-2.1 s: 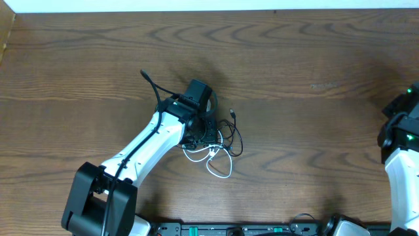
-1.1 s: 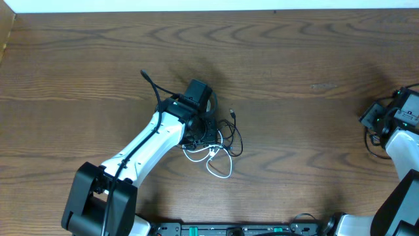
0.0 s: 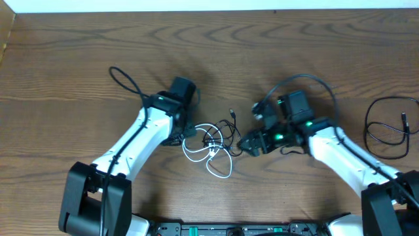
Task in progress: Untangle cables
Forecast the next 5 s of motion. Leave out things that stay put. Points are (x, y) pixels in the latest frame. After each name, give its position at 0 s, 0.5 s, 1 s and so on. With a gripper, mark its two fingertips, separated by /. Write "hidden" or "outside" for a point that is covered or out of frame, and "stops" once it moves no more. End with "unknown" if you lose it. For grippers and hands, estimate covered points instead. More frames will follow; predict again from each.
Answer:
white cable: (208, 149) (208, 149) (209, 147) (228, 136) (246, 129) (255, 129) (254, 137) (247, 149) (249, 151) (251, 150) (254, 144)
thin black cable: (225, 136) (225, 136) (225, 132) (243, 120) (257, 110) (261, 109) (256, 115) (247, 123) (251, 125) (260, 124) (263, 114)
robot's left gripper: (171, 137)/(185, 132) (165, 137)/(180, 130) (167, 138)/(181, 132) (198, 134)/(215, 131) (214, 134)/(233, 133) (240, 130)/(254, 132) (244, 117)/(259, 116) (243, 117)/(258, 111) (241, 139)/(258, 136) (235, 154)/(252, 151) (244, 157)/(262, 157)
robot's right gripper: (238, 145)/(253, 138) (220, 150)/(231, 141) (227, 144)/(227, 144) (252, 107)/(252, 107) (251, 98)/(251, 98) (261, 103)/(261, 103) (247, 108)/(247, 108) (241, 114)/(241, 114) (244, 110)/(244, 110) (251, 101)/(251, 101) (256, 95)/(256, 95)

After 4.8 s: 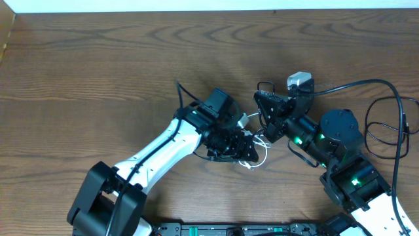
white cable: (255, 145) (254, 143) (251, 138) (252, 137) (253, 136) (253, 136) (253, 136) (257, 141) (260, 153) (255, 165) (257, 163)
thin black cable: (263, 115) (264, 112) (263, 108) (261, 110) (259, 112) (257, 116) (252, 121) (248, 126) (250, 130) (267, 128) (276, 136)
robot's left gripper: (239, 161)/(257, 160) (242, 143)/(260, 144) (235, 131)/(254, 133) (241, 128)/(250, 129) (244, 128)/(245, 128) (246, 133)/(256, 134) (247, 133)/(257, 134) (248, 127)/(259, 129) (250, 125)/(261, 127) (231, 154)/(244, 153) (235, 163)/(248, 164)
robot's right gripper: (256, 95)/(256, 95) (256, 95)/(256, 95) (256, 95)/(256, 95) (255, 96)/(255, 96) (255, 101)/(255, 101) (252, 106)/(252, 106) (242, 117)/(242, 117) (235, 124)/(235, 124) (232, 125)/(232, 125) (278, 97)/(278, 97) (291, 99)/(291, 99)

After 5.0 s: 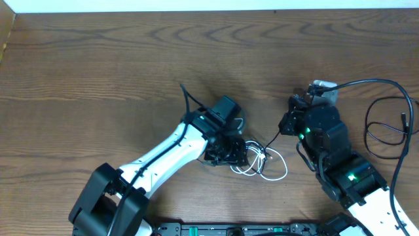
white cable: (257, 163) (256, 163) (256, 163) (246, 155) (230, 140) (221, 134) (221, 130) (223, 127) (227, 128) (231, 130) (221, 132)
thin black cable: (276, 136) (276, 133) (276, 133) (288, 135) (311, 139) (325, 142) (312, 133) (301, 111) (297, 97) (301, 97) (275, 94)
robot's left gripper: (235, 163)/(248, 164) (229, 152)/(244, 154) (230, 149)/(245, 151) (225, 154)/(226, 154) (175, 140)/(176, 140) (157, 139)/(158, 139) (171, 127)/(175, 125) (196, 111)/(211, 109) (234, 113)/(250, 121) (239, 111)/(259, 121) (252, 112)/(271, 123)
robot's right gripper: (291, 99)/(291, 99) (286, 100)/(286, 100) (286, 100)/(286, 100) (292, 105)/(292, 105) (379, 125)/(379, 125) (395, 133)/(395, 133) (342, 97)/(342, 97) (308, 80)/(308, 80) (319, 60)/(319, 60) (313, 64)/(313, 64) (281, 63)/(281, 63)

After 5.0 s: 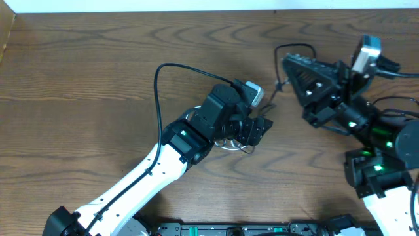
thin black cable: (275, 94) (253, 102) (247, 107) (247, 119) (252, 123) (261, 130) (271, 138) (271, 138) (272, 138) (271, 138) (265, 118)
robot's left gripper: (252, 112)/(271, 123) (238, 101)/(260, 111) (212, 87)/(236, 89) (215, 98)/(237, 98) (235, 112)/(254, 117) (212, 128)/(233, 131) (203, 132)/(224, 135) stops
robot's right gripper: (281, 63)/(281, 63) (250, 74)/(250, 74) (243, 77)/(243, 77) (254, 92)/(254, 92) (265, 93)/(265, 93) (306, 105)/(319, 108) (267, 121)/(278, 120) (261, 119)/(270, 117) (261, 120)/(270, 118) (262, 121)/(262, 121) (256, 106)/(256, 106)

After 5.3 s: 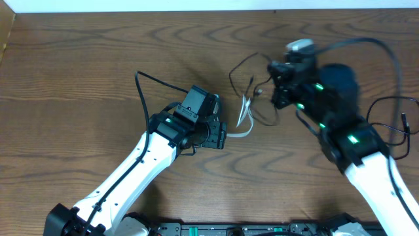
white cable: (234, 122) (237, 122) (240, 123) (240, 123) (240, 123) (240, 123) (240, 123) (239, 122) (239, 122) (238, 122) (244, 116)
thin black cable: (256, 89) (269, 96) (282, 109) (308, 125) (351, 115) (385, 103) (383, 116) (384, 117) (385, 114) (385, 112) (386, 111)
robot's right gripper: (270, 66)/(270, 66) (290, 58)/(290, 58) (298, 67)/(298, 67) (333, 62)/(333, 62) (413, 44)/(413, 44) outside outside (374, 64)/(395, 78) (301, 92)/(322, 97) (254, 129)/(272, 123) (245, 121)/(245, 121)

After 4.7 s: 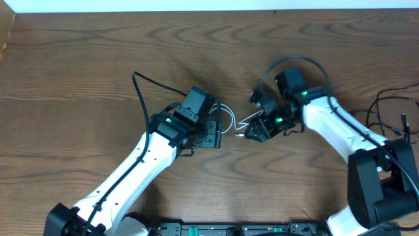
white cable: (238, 122) (248, 112) (259, 102) (346, 92) (389, 93) (390, 102) (391, 113) stops
robot's left gripper: (195, 133)/(218, 135) (195, 134)/(217, 136) (194, 135)/(217, 136) (194, 135)/(217, 136) (194, 135)/(217, 136) (194, 135)/(217, 136) (191, 131)/(213, 131) (151, 139)/(174, 130) (143, 167)/(167, 160) (141, 170)/(171, 160) (136, 167)/(167, 158)
robot's right gripper: (246, 134)/(259, 127) (246, 117)/(246, 117) (279, 93)/(279, 93) (386, 51)/(386, 51) (412, 61)/(412, 61) (399, 86)/(415, 97) (326, 94)/(339, 103) (276, 122)/(298, 124) (279, 141)/(309, 144) (291, 140)/(324, 143) (299, 137)/(333, 140)

